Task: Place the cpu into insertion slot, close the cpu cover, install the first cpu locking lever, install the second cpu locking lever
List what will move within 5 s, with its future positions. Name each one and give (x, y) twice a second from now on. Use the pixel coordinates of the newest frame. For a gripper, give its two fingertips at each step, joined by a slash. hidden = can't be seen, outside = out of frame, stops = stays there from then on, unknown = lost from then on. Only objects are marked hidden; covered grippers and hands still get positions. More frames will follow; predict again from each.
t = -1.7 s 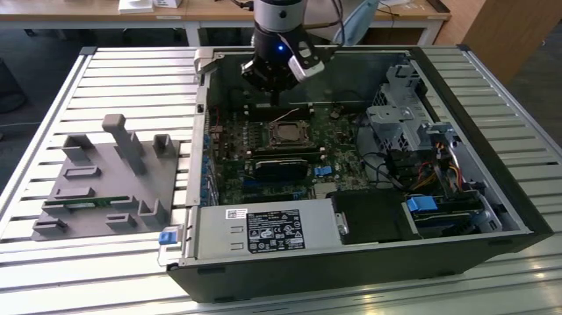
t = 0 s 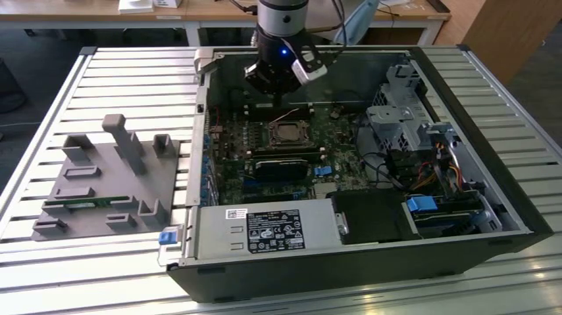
gripper: (276, 111)/(276, 111) (278, 112)/(277, 112) (281, 113)/(280, 113) (282, 114)/(282, 114) (283, 115)/(282, 115) (284, 115)/(284, 115) (286, 115)/(285, 115) (287, 115)/(287, 115) stops

